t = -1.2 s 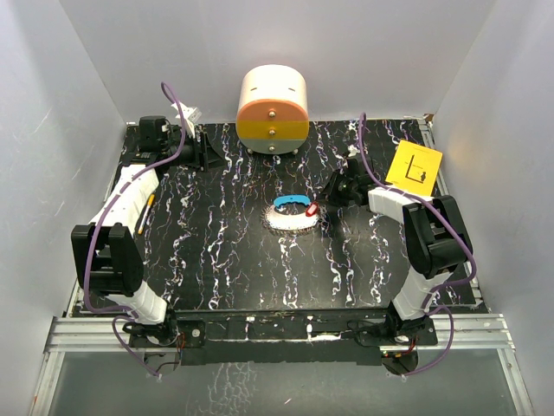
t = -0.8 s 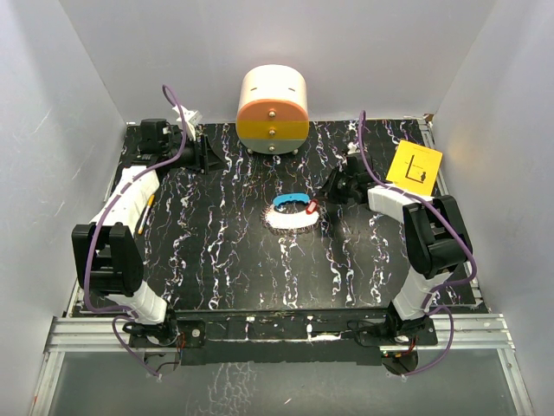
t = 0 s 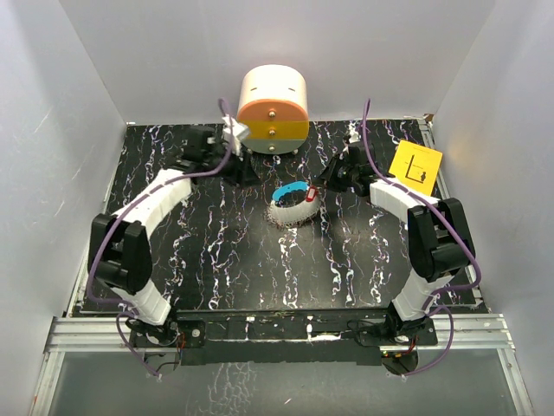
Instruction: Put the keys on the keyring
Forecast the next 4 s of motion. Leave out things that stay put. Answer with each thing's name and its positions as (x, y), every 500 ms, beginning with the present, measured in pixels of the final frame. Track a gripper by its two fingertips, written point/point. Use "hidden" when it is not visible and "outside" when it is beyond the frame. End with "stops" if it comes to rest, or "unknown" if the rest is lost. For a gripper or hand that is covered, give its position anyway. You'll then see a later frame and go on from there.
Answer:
red key tag: (311, 194) (312, 199) (312, 202) (314, 207) (312, 212) stops
robot's left gripper: (252, 176)/(260, 181) (261, 188)/(270, 194) (276, 191)/(285, 199) (269, 194)/(279, 202) (268, 194)/(278, 202) (267, 193)/(277, 201) (235, 152)/(259, 165) (211, 147)/(239, 153) unknown
robot's right gripper: (315, 182)/(316, 183) (316, 189)/(317, 189) (316, 189)/(317, 189) (317, 191)/(319, 191) (323, 213)/(335, 215) (322, 224)/(348, 228) (334, 189)/(364, 191) (339, 180)/(369, 183) unknown

